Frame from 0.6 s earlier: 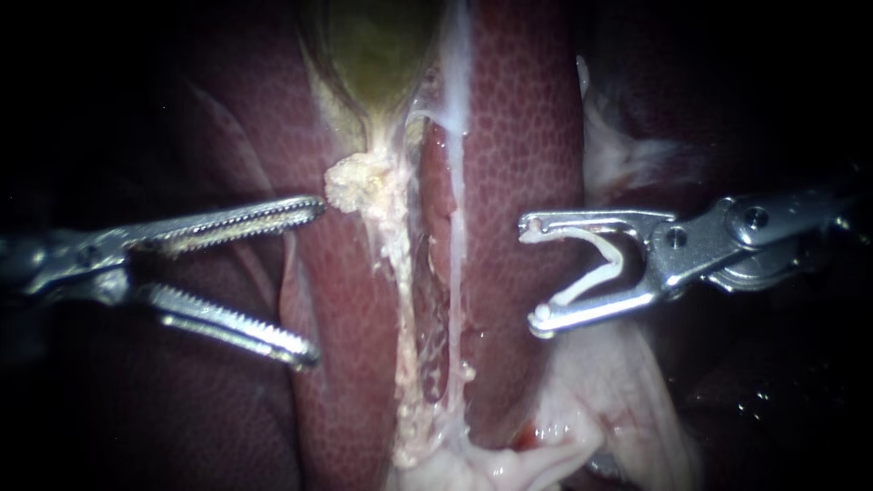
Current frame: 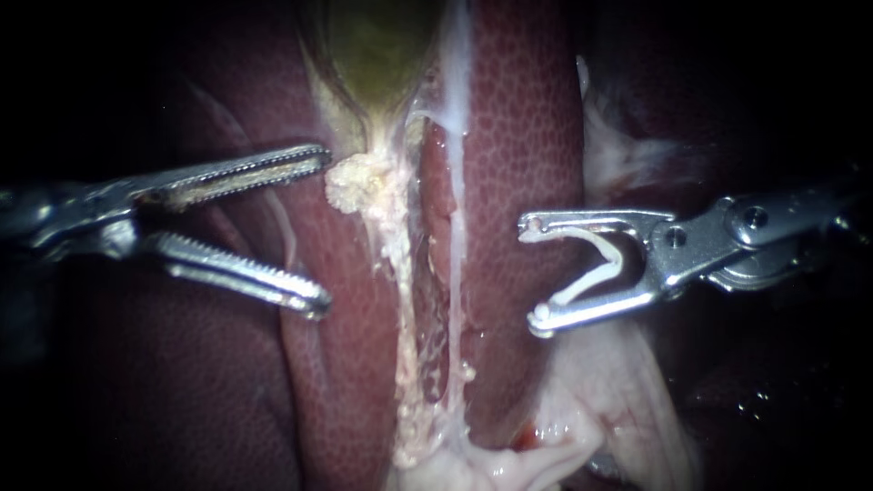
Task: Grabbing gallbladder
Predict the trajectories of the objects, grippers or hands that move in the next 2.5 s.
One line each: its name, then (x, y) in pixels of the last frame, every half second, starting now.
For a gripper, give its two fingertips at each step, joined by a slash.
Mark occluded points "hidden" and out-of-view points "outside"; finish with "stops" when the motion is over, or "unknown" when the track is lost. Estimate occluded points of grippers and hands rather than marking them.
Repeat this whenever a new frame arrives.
green gallbladder with pale neck: (378, 79) (380, 77) (379, 76) (374, 74) (364, 71) (359, 68)
left gripper: (329, 155)/(329, 308) (359, 150)/(366, 272) (381, 157)/(387, 225) (362, 160)/(361, 171) (315, 131)/(313, 142) (293, 121)/(292, 132)

